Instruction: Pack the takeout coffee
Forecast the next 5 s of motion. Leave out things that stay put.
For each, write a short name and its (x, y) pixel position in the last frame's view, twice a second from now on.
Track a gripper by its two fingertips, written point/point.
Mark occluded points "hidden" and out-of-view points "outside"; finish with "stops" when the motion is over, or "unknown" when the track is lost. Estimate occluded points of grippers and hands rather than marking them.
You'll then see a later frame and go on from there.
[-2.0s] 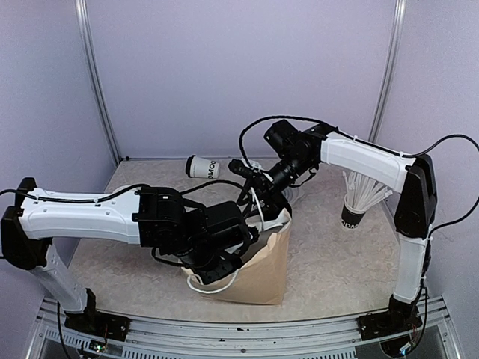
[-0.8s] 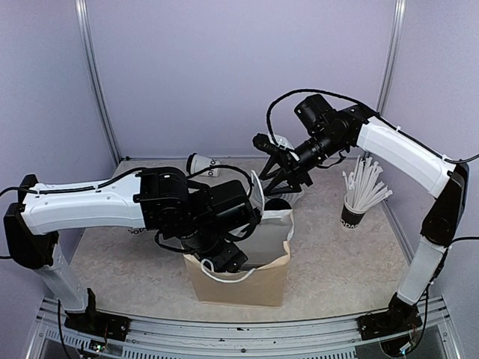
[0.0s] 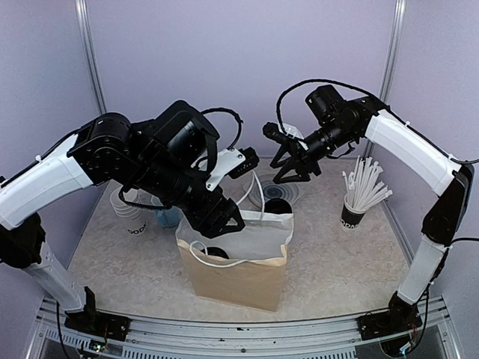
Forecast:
brown paper bag: (235, 258) (235, 258) (235, 256) (236, 246) (233, 246) (229, 255) (228, 246) (235, 234) (222, 226) (202, 222) (182, 217)
white coffee cup with black lid: (216, 266) (216, 266) (217, 265) (220, 252) (222, 243) (220, 251) (216, 252) (219, 242) hidden hidden hidden
cardboard cup carrier: hidden hidden hidden hidden (249, 248) (244, 254) (240, 258) hidden hidden hidden hidden
robot's left gripper: (225, 207)/(242, 227) (230, 189)/(244, 205) (254, 188)/(255, 189) (244, 175)/(244, 176) (241, 201)/(241, 202) (229, 205)/(229, 205) (226, 191)/(227, 191) (225, 173)/(225, 174) (202, 175)/(203, 175) (180, 177)/(180, 177) (151, 176)/(152, 176)
robot's right gripper: (275, 181)/(273, 167) (280, 177)/(278, 163) (282, 175)/(281, 164) (286, 169)/(286, 159) (284, 172)/(284, 162) (282, 173)/(282, 163) (281, 173)/(281, 163) (281, 172)/(281, 162) (264, 168)/(266, 159) (245, 190)/(246, 181) (231, 197)/(233, 188)

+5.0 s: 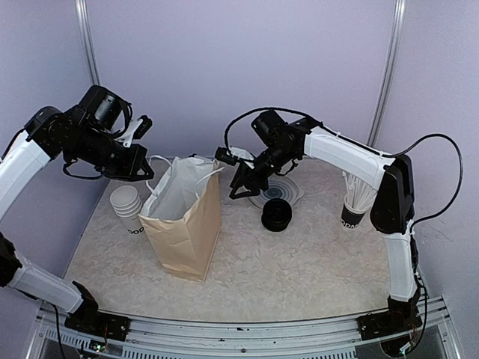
brown paper bag: (182, 217) (172, 221) (163, 224) (152, 229) (150, 230) (150, 230) (150, 230) (151, 230) stops
white coffee cup with black lid: hidden (203, 167) (203, 167) (203, 167) (203, 167) (203, 167) (203, 167) (203, 167) (203, 167) (215, 170) (225, 174)
robot's left gripper: (151, 176)/(152, 176) (136, 172)/(137, 172) (118, 163)/(135, 164) (101, 135)/(131, 133) (106, 111)/(137, 107) (148, 109)/(172, 103) (163, 144)/(178, 138) (175, 157)/(192, 152) (183, 160)/(199, 156) (198, 164)/(211, 161) (211, 171)/(220, 169)
robot's right gripper: (231, 197)/(233, 188) (215, 194)/(218, 186) (197, 227)/(199, 218) (214, 183)/(223, 165) (215, 189)/(225, 168) (223, 196)/(231, 175) (236, 195)/(242, 173) (239, 205)/(244, 184) (239, 205)/(243, 185) (240, 208)/(244, 189) (248, 206)/(254, 185)

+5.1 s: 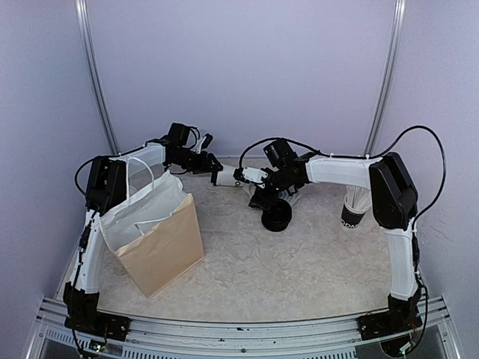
white coffee cup with black lid: (228, 175) (232, 175) (236, 174) (231, 147) (226, 120) (247, 137) (263, 217) (257, 261) (253, 264) stops
robot's left gripper: (214, 170)/(222, 169) (216, 171)/(223, 170) (220, 174)/(227, 172) (218, 172)/(224, 171) (207, 126)/(214, 127) (229, 111)/(238, 118) (237, 217)/(242, 230) (248, 251)/(250, 265) (250, 255)/(252, 278) (255, 190)/(275, 234) (145, 103)/(182, 110)
robot's right gripper: (250, 206)/(256, 186) (251, 202)/(257, 183) (250, 202)/(256, 184) (249, 203)/(256, 186) (256, 192)/(263, 173) (282, 190)/(290, 170) (308, 192)/(318, 172) (306, 192)/(316, 173) (305, 193)/(315, 174) (299, 206)/(301, 178) (261, 253)/(249, 223)

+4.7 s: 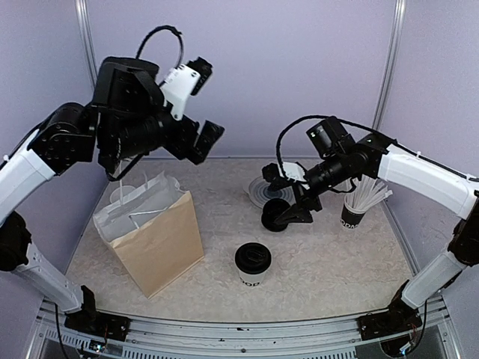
brown paper bag: (150, 233) (150, 233) (150, 233) (150, 233) (150, 233) (150, 233) (153, 233) (167, 227) (185, 225) (205, 224) (216, 225)
white coffee cup with black lid: (253, 264) (253, 264) (251, 263) (251, 264) (253, 258) (259, 240) (257, 206) (251, 171) (242, 163) (233, 176) (239, 192)
white coffee cup with black lid: hidden hidden hidden hidden hidden hidden hidden (162, 244) (170, 242) (186, 237) (196, 239)
robot's left gripper: (187, 109)/(224, 134) (133, 110)/(168, 114) (126, 119)/(159, 121) (124, 128)/(156, 129) (125, 138)/(155, 140) (114, 176)/(137, 176) (132, 191)/(146, 195) (155, 187)/(155, 187) (187, 181)/(187, 181) (199, 175)/(200, 175) (210, 174)/(210, 174)
robot's right gripper: (277, 222)/(271, 191) (261, 262)/(248, 234) (258, 266)/(246, 242) (257, 269)/(245, 245) (256, 269)/(245, 247) (266, 243)/(258, 220) (268, 204)/(262, 180) (262, 160)/(257, 132) (246, 159)/(239, 126) (247, 187)/(236, 148) (245, 203)/(235, 170)

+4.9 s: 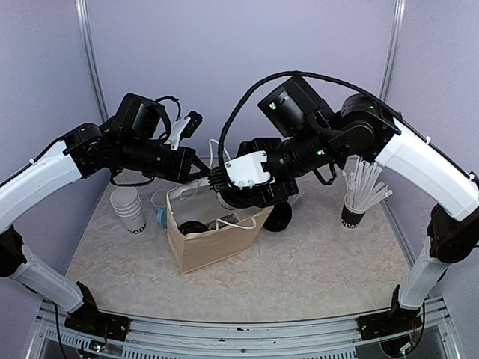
brown paper bag: (216, 225) (220, 224) (222, 223) (224, 224) (228, 229) (231, 233) (231, 229) (232, 229) (235, 231) (241, 235) (243, 235)
white coffee cup with black lid: (239, 190) (241, 206) (243, 217) (244, 224) hidden hidden hidden hidden hidden hidden hidden
white coffee cup with black lid: (195, 239) (204, 242) (203, 239) (201, 237) (202, 241) (204, 244) (205, 243) (208, 245) (212, 248) (217, 252) (220, 253)
cardboard cup carrier: (213, 239) (217, 238) (220, 234) (220, 231) (220, 229) (219, 229) (219, 229) (220, 230) (222, 233) (226, 238) hidden
robot's left gripper: (208, 173)/(208, 173) (215, 177)/(215, 177) (208, 171)/(211, 172) (180, 135)/(196, 139) (198, 174)/(212, 176) (217, 190)/(228, 192) (223, 201)/(232, 202) (227, 206)/(233, 206) (235, 214)/(240, 215) (236, 218)/(242, 219) (239, 218)/(243, 218)
robot's right gripper: (245, 202)/(236, 169) (247, 221)/(236, 191) (249, 229)/(237, 199) (251, 232)/(240, 203) (258, 241)/(245, 213) (254, 241)/(242, 214) (249, 240)/(238, 214) (249, 233)/(239, 208) (255, 243)/(245, 217) stops

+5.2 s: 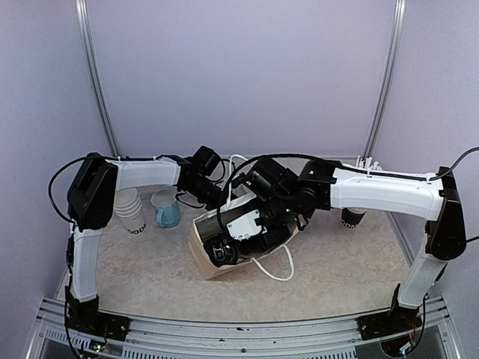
brown paper bag: (242, 234) (245, 242) (248, 249) (250, 251) (252, 251) (253, 249) (254, 247) (257, 245) (253, 239) (248, 233) (246, 231)
white coffee cup with black lid: (220, 252) (223, 263) (227, 270) (229, 270) (231, 271) (234, 269) (235, 264) (239, 258) hidden hidden hidden
robot's left gripper: (241, 218)/(245, 219) (251, 228)/(255, 228) (253, 228)/(257, 228) (230, 201)/(236, 201) (219, 173)/(226, 174) (218, 168)/(223, 171) (245, 186)/(245, 186) (246, 179)/(246, 179) (239, 168)/(240, 168) (235, 163)/(241, 165) (216, 145)/(227, 152)
robot's right gripper: (257, 244)/(247, 220) (260, 255)/(249, 231) (261, 261)/(249, 239) (261, 264)/(249, 243) (267, 261)/(255, 240) (268, 261)/(257, 239) (268, 258)/(255, 234) (270, 249)/(256, 222) (270, 216)/(257, 183) (327, 164)/(328, 142) (358, 159)/(363, 153)

